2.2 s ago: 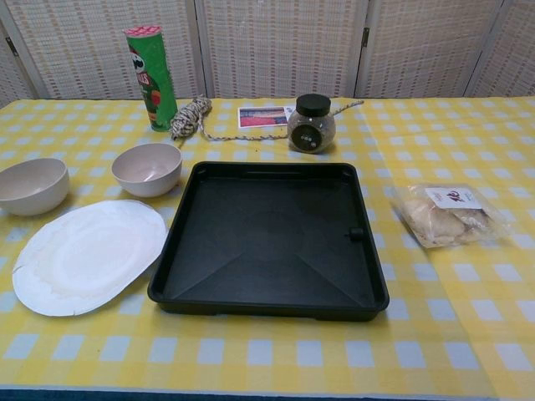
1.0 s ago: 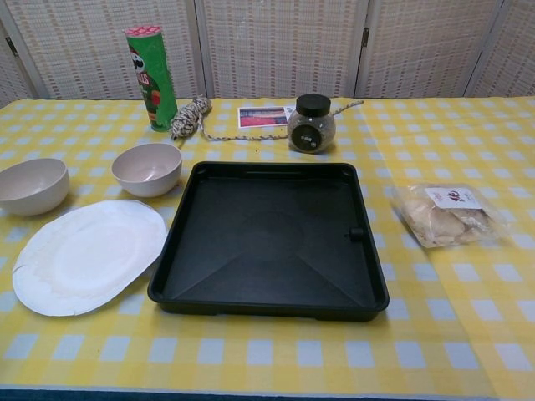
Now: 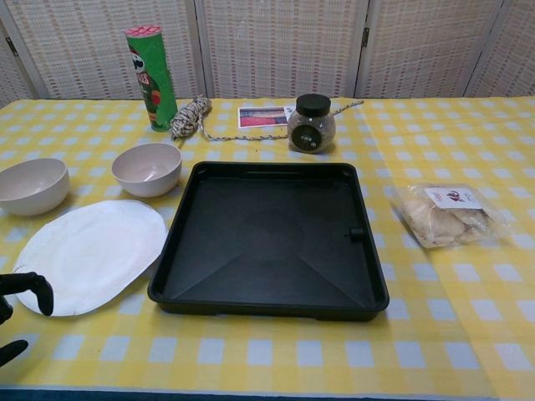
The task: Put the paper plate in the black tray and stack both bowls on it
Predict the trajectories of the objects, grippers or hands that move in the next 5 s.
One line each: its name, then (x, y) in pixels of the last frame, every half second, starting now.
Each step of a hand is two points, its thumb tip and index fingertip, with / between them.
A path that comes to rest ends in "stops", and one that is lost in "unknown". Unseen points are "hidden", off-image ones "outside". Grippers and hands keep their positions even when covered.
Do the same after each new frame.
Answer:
white paper plate: (90, 256) (90, 256) (90, 256) (90, 256) (94, 252) (95, 240) (93, 224) (90, 197) (134, 197) (221, 219) (259, 204)
left robot hand: (27, 343)/(48, 314) (46, 333)/(60, 302) (53, 328)/(67, 294) (63, 318)/(70, 287) (69, 309)/(72, 289) (70, 282)/(70, 276) (63, 252)/(62, 248) (47, 212)/(45, 208) (88, 221)/(87, 216) (181, 244)/(185, 237) (229, 228)/(235, 220)

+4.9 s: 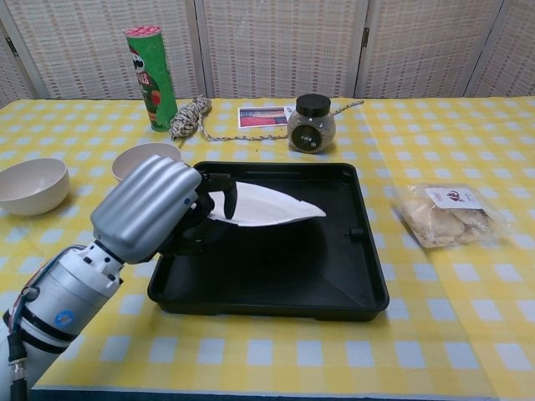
white paper plate: (253, 204) (266, 213) (268, 226) stops
matte beige bowl: (31, 186) (31, 186) (31, 186) (31, 186) (31, 186) (31, 186) (31, 186) (46, 169) (84, 164) (176, 180) (247, 195)
left robot hand: (222, 227)/(228, 218) (238, 248)/(253, 219) (235, 272)/(261, 212) (140, 235)/(159, 190) (32, 191)/(41, 172) (30, 204)/(39, 183) (29, 208)/(27, 194) (33, 199)/(29, 193) (67, 199)/(64, 193) (153, 217)/(151, 211) (222, 229)/(222, 225)

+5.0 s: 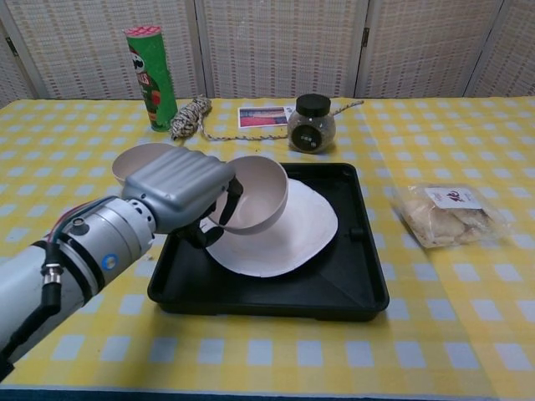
matte beige bowl: (247, 195) (276, 199) (285, 203) stops
glossy pale pink bowl: (147, 170) (147, 170) (147, 170) hidden (147, 170) (147, 170) (152, 152) (185, 147) (234, 154) (287, 172) (280, 182)
left robot hand: (222, 229)/(222, 225) (250, 226)/(253, 222) (244, 209)/(257, 195) (194, 193)/(209, 165) (118, 195)/(127, 165) (138, 191)/(144, 179) (141, 186)/(139, 182) (169, 179)/(167, 174) (213, 189)/(211, 184) (259, 209)/(258, 204) (255, 215)/(254, 210)

